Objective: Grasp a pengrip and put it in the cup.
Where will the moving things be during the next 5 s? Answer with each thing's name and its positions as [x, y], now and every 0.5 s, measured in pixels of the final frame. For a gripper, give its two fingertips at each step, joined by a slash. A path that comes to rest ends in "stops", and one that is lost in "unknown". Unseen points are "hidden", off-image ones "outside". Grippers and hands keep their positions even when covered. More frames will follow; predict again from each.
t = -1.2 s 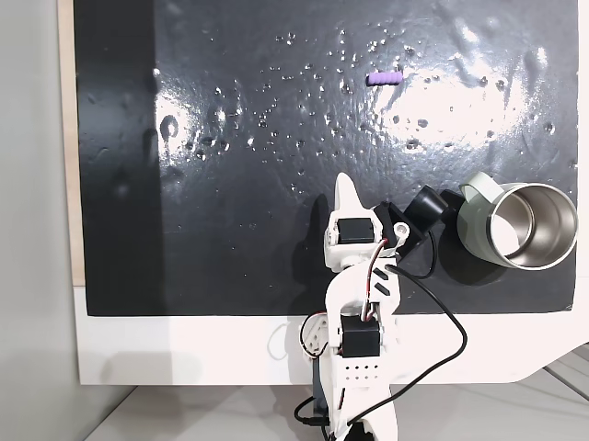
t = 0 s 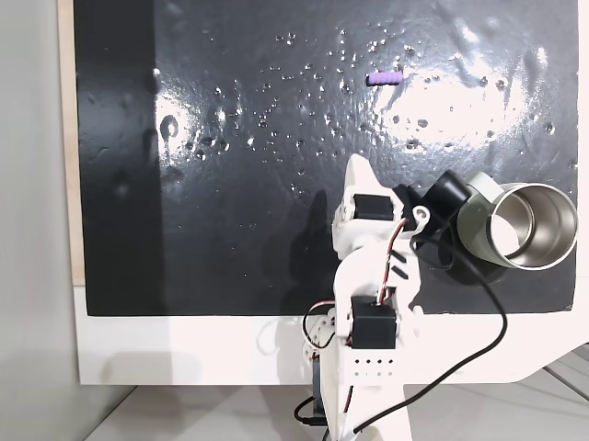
purple pengrip: [385, 79] [385, 79] hidden hidden [385, 79] [385, 79] hidden hidden hidden [462, 130] [496, 191]
gripper: [360, 158]/[360, 158] [373, 113]/[380, 92] [360, 112]/[370, 55] [374, 113]/[381, 61] [388, 95]/[394, 45] [387, 96]/[391, 58] [389, 93]/[389, 92] [394, 90]/[394, 88] [438, 78]/[439, 76] [463, 114]/[463, 112] [513, 212]/[514, 210]

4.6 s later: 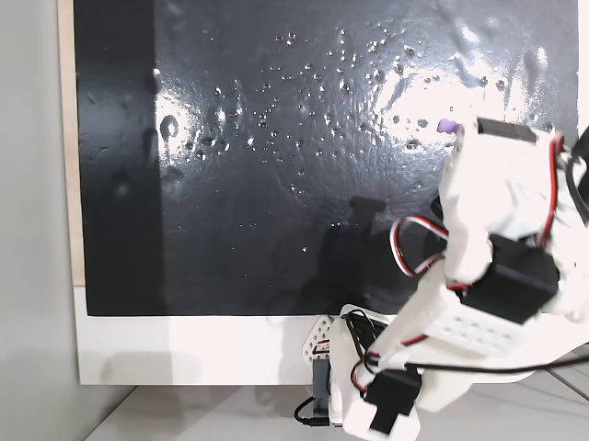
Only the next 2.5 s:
purple pengrip: [462, 130] [505, 206] [542, 265] [547, 254] [532, 236] [516, 218]
gripper: [469, 134]/[470, 132] [522, 228]/[522, 226] [555, 270]/[556, 269] [557, 259]/[558, 258] [560, 262]/outside [560, 258]/outside

